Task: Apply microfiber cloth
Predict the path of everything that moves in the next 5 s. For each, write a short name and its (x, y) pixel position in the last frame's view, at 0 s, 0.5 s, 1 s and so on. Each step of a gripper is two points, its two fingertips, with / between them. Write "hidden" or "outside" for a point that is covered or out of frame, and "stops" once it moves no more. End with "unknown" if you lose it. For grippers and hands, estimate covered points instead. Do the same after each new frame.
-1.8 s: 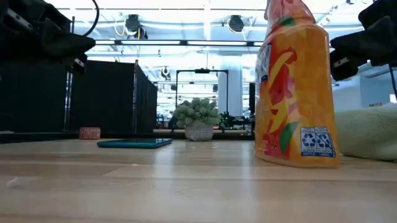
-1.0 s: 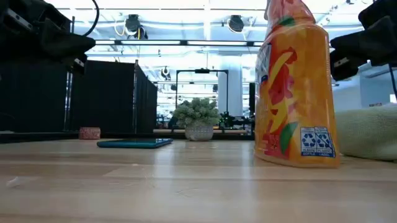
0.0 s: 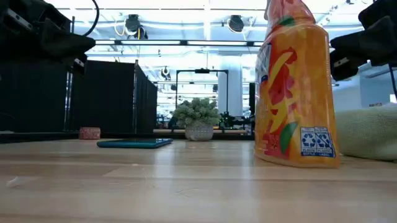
teal tablet: (136, 142) (136, 142) (136, 142) (136, 142) (136, 142) (136, 142) (136, 142) (136, 142) (153, 143) (170, 143) (191, 140)
left gripper: (96, 42)/(86, 59) (96, 42)/(86, 59) (96, 43)/(85, 63) (97, 43)/(84, 67) (99, 45)/(84, 68) (103, 51)/(84, 72) (104, 76)/(81, 89) (93, 104)/(78, 109) (116, 120)/(104, 121) (139, 136)/(130, 133) (162, 146)/(155, 141)
right gripper: (330, 42)/(323, 62) (330, 42)/(323, 62) (330, 42)/(323, 62) (330, 42)/(323, 61) (329, 34)/(320, 55) (312, 10)/(331, 45) (249, 27)/(273, 34) (220, 55)/(226, 61) (209, 85)/(218, 92) (199, 115)/(211, 124) (192, 133)/(204, 144)

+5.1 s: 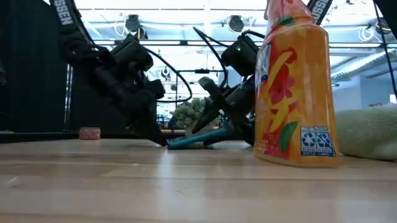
teal tablet: (196, 138) (194, 125) (221, 75) (275, 73) (328, 71) (370, 72) (366, 80) (359, 58) (354, 13) (345, 18) (341, 22)
orange spray bottle: (294, 84) (294, 84) (294, 84) (292, 84) (290, 84) (285, 84) (266, 84) (262, 84) stops
left gripper: (167, 146)/(159, 141) (169, 138)/(163, 136) (166, 71)/(161, 72) (190, 64)/(173, 72) (213, 58)/(184, 71) (233, 54)/(193, 71) (233, 57)/(192, 72) (222, 40)/(183, 58) (206, 8)/(176, 21) (219, 0)/(189, 2) (222, 1)/(195, 7)
right gripper: (192, 133)/(203, 144) (187, 126)/(202, 133) (220, 77)/(227, 85) (283, 73)/(288, 81) (346, 69)/(348, 76) (396, 66)/(396, 74) (396, 71)/(396, 79) (396, 45)/(396, 53) outside (335, 28)/(342, 30) (332, 28)/(340, 29)

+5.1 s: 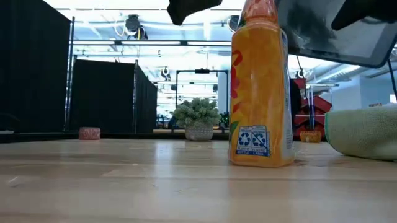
teal tablet: (341, 22) (341, 22) (341, 22) (341, 21) (342, 20) (342, 18) (344, 19) (343, 22) (329, 17) (326, 10) (325, 10)
orange spray bottle: (261, 84) (261, 84) (261, 84) (261, 84) (261, 84) (261, 84) (261, 84) (270, 82) stops
left gripper: (222, 2)/(195, 9) (220, 11)/(195, 17) (219, 18)/(194, 22) (225, 17)/(200, 22) (238, 16)/(212, 22) (250, 14)/(225, 22) (262, 5)/(233, 17) (277, 3)/(254, 20) (275, 9)/(259, 24) stops
right gripper: (332, 28)/(340, 29) (331, 28)/(339, 30) (331, 29)/(340, 30) (332, 29)/(340, 30) (334, 27)/(341, 28) (335, 25)/(343, 27) (336, 27)/(343, 29) (331, 29)/(339, 30) (306, 25)/(315, 27) (304, 14)/(313, 17) (304, 16)/(313, 18)

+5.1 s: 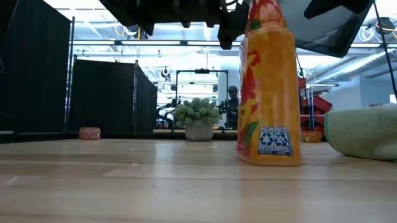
teal tablet: (325, 11) (316, 11) (321, 11) (338, 10) (304, 61) (297, 65) (295, 12) (282, 7) (281, 10) (279, 12) (274, 15)
orange spray bottle: (269, 83) (243, 81) (239, 84) (239, 84) (239, 84) (239, 93) stops
left gripper: (274, 7)/(259, 24) (242, 7)/(230, 27) (204, 7)/(196, 38) (162, 35)/(155, 35) (163, 22)/(156, 23) (171, 23)/(157, 24) (217, 13)/(183, 8) (223, 5)/(198, 7) (204, 4)/(199, 7) (185, 2)/(201, 7) (187, 1)/(202, 7)
right gripper: (305, 16)/(313, 19) (301, 16)/(310, 19) (306, 19)/(315, 22) outside (349, 65)/(354, 62) (313, 58)/(320, 56) (297, 3)/(304, 12) (296, 2)/(302, 11) (286, 4)/(294, 13) (277, 6)/(285, 15) (283, 6)/(294, 13)

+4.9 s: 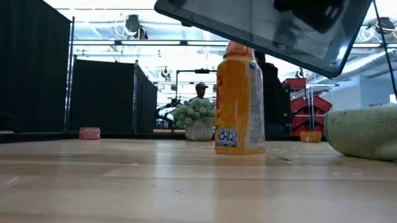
teal tablet: (277, 12) (263, 25) (213, 67) (221, 54) (234, 39) (248, 24) (250, 23) (256, 13) (249, 20) (247, 22) (256, 10)
green microfiber cloth: (370, 133) (370, 133) (370, 133) (362, 125) (304, 84) (247, 42) (234, 32) (261, 17) (248, 18) (326, 24) (220, 7)
left gripper: (185, 1)/(202, 7) (195, 0)/(199, 6) (209, 9)/(201, 13) (216, 3)/(204, 8) (215, 2)/(203, 5) (214, 1)/(202, 2) (211, 0)/(196, 7) (211, 0)/(195, 2) (209, 0)/(194, 6) (207, 0)/(192, 7) (212, 0)/(196, 0)
right gripper: (274, 7)/(283, 15) (320, 1)/(337, 3) outside (383, 112)/(384, 115) (316, 69)/(320, 71) (248, 26)/(256, 27) (228, 7)/(237, 10) (255, 1)/(264, 2) (243, 0)/(252, 0) (323, 0)/(332, 3) (217, 0)/(226, 0)

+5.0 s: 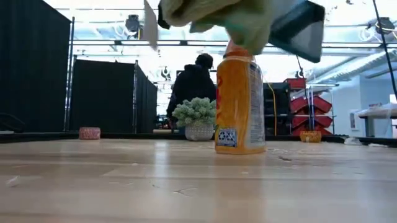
green microfiber cloth: (220, 7) (257, 11) (307, 6) (339, 22) (353, 35) (344, 38) (325, 35) (293, 22) (261, 8) (236, 3) (292, 9)
right gripper: (217, 0)/(226, 0) (254, 0)/(264, 0) (303, 0)/(313, 0) (336, 4)/(346, 5) (348, 6)/(357, 9) (334, 6)/(343, 9) (314, 5)/(323, 8) (284, 3)/(293, 5) (254, 1)/(263, 1) (229, 0)/(238, 0) (287, 0)/(297, 0)

